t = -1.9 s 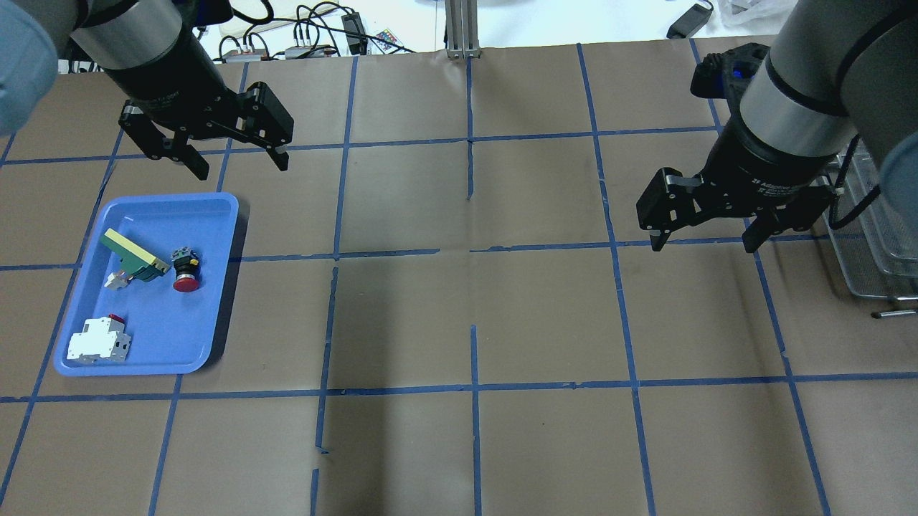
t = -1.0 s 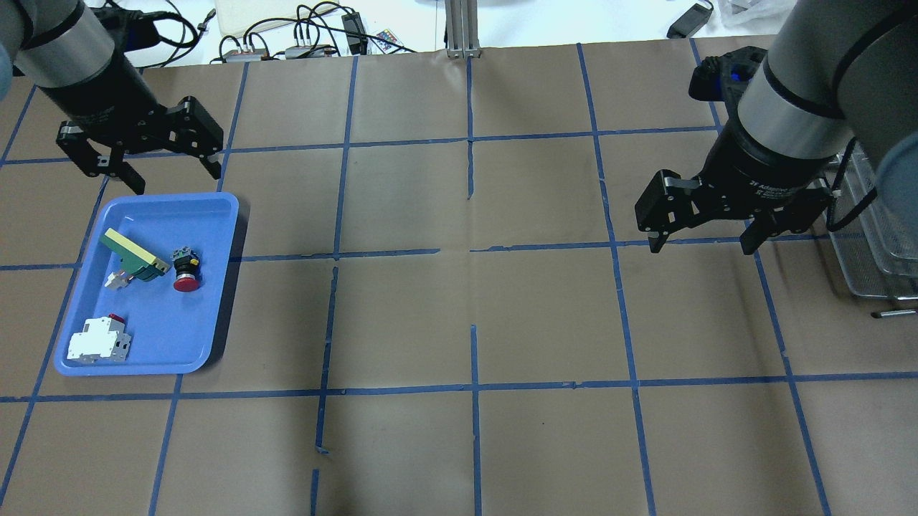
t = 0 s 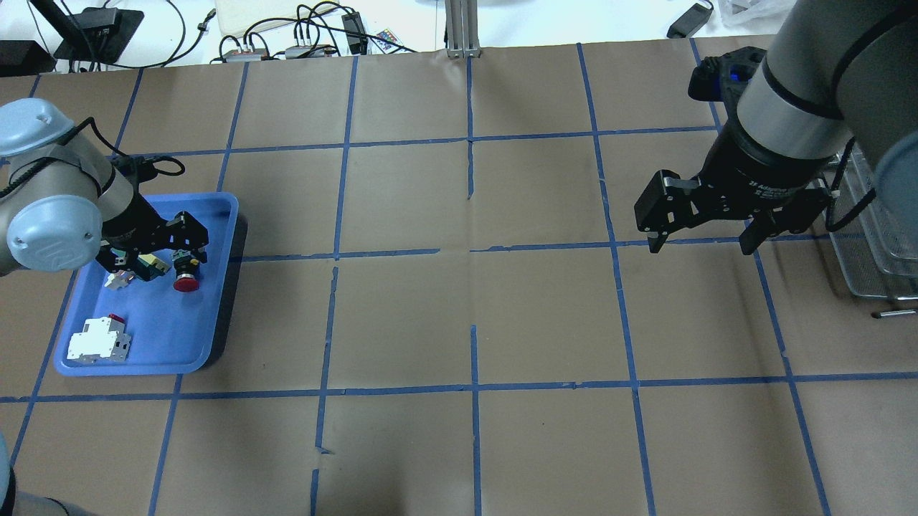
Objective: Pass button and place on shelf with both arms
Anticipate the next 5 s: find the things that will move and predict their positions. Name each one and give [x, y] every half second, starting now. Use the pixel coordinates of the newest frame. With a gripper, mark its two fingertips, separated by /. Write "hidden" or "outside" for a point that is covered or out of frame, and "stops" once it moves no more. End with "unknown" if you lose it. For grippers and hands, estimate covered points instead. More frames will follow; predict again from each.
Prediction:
red push button: [186, 269] [186, 269] [181, 269] [176, 267] [196, 243] [264, 207] [358, 169] [452, 150] [532, 143] [578, 141] [592, 139]
robot's left gripper: [150, 275]/[203, 259] [162, 281]/[211, 268] [162, 287]/[198, 278] [169, 285]/[186, 282] [186, 255]/[202, 259] [232, 221]/[239, 234] [341, 172]/[344, 189] [443, 148]/[443, 168] [522, 147]/[524, 168] [562, 142]/[566, 165] [572, 143]/[576, 165]
robot's right gripper: [657, 245]/[741, 247] [655, 243]/[740, 246] [656, 243]/[741, 246] [659, 242]/[744, 244] [657, 235]/[736, 224] [651, 232]/[711, 200] [657, 226]/[692, 177] [651, 210]/[663, 152] [632, 200]/[641, 144] [628, 181]/[639, 129] [629, 164]/[641, 110]

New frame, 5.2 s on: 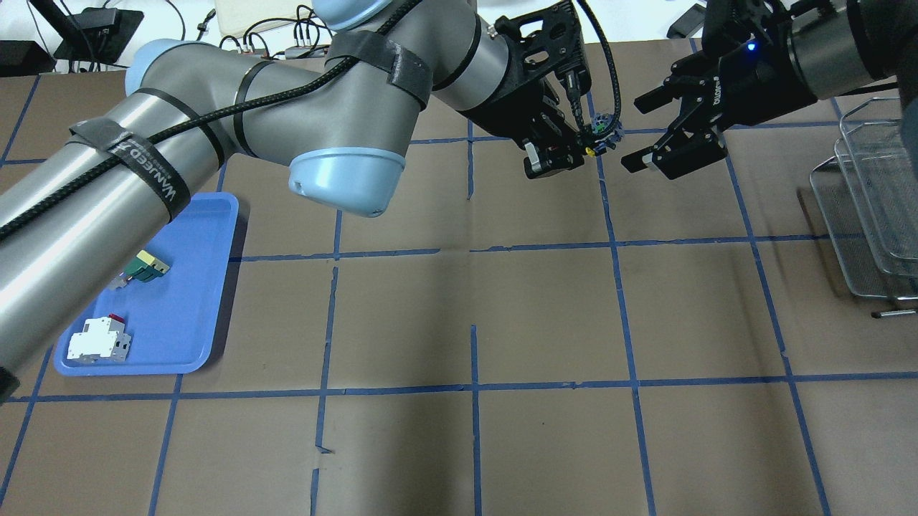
red push button: [594, 138] [595, 137] [597, 137] [600, 136] [602, 133] [606, 135] [657, 138] [757, 148] [860, 159] [917, 176] [916, 188]
robot's left gripper: [573, 142]/[576, 164] [575, 140]/[580, 162] [577, 141]/[582, 162] [578, 140]/[583, 162] [581, 142]/[587, 164] [573, 120]/[589, 172] [481, 119]/[506, 177] [325, 129]/[363, 177] [254, 178]/[309, 206] [231, 216]/[300, 218] [222, 216]/[293, 209]
robot's right gripper: [626, 163]/[639, 109] [622, 164]/[635, 108] [607, 163]/[620, 106] [601, 163]/[613, 109] [599, 147]/[605, 118] [600, 147]/[606, 119] [658, 145]/[664, 118] [816, 141]/[826, 114] [903, 151]/[916, 124] outside outside

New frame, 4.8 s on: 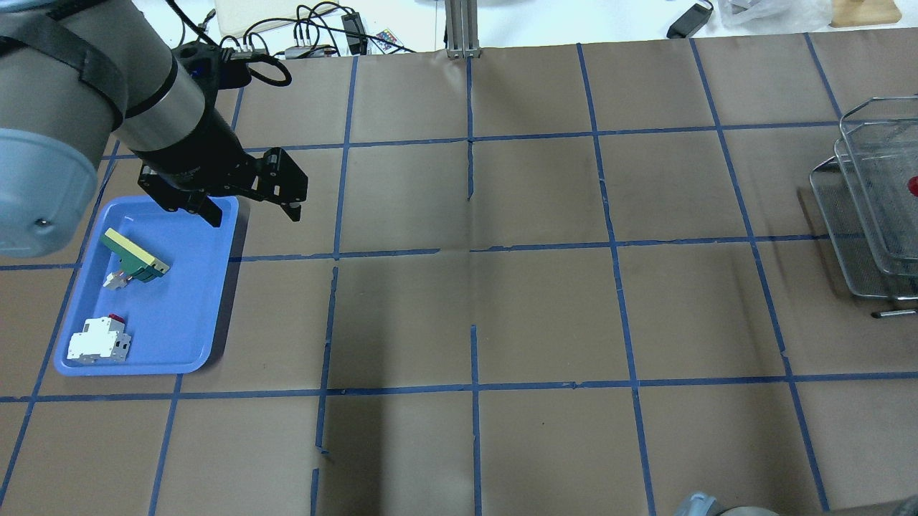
robot's left gripper: [224, 220]/[296, 215] [221, 199]/[293, 192] [232, 172]/[300, 166] stops
robot's right gripper: outside outside outside outside outside [798, 181]/[876, 165] [689, 210]/[773, 204] [673, 240]/[762, 244] [662, 246]/[750, 256] [669, 247]/[759, 255] [667, 252]/[755, 261]

